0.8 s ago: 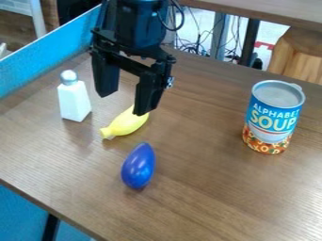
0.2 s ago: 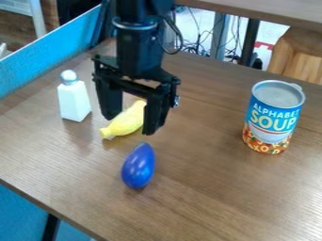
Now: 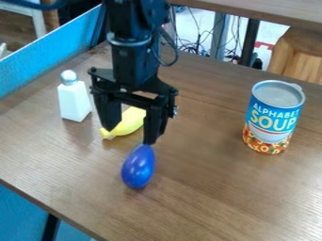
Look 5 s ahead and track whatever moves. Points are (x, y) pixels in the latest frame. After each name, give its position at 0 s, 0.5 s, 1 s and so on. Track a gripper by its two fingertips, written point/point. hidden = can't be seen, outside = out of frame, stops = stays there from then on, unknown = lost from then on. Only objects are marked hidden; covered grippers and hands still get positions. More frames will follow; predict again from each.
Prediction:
blue egg-shaped toy: (138, 166) (138, 166) (138, 166) (140, 158) (142, 150) (233, 146) (305, 182) (318, 207) (320, 214) (317, 220) (316, 221)
black robot gripper: (110, 130)/(149, 144) (109, 150)/(148, 162) (117, 162)/(156, 170) (118, 160)/(155, 173) (120, 158)/(154, 176) (205, 151)/(247, 179) (276, 184)/(318, 216) (295, 208)/(320, 237) (299, 215)/(320, 239) (298, 212)/(320, 239) (237, 174)/(264, 201)

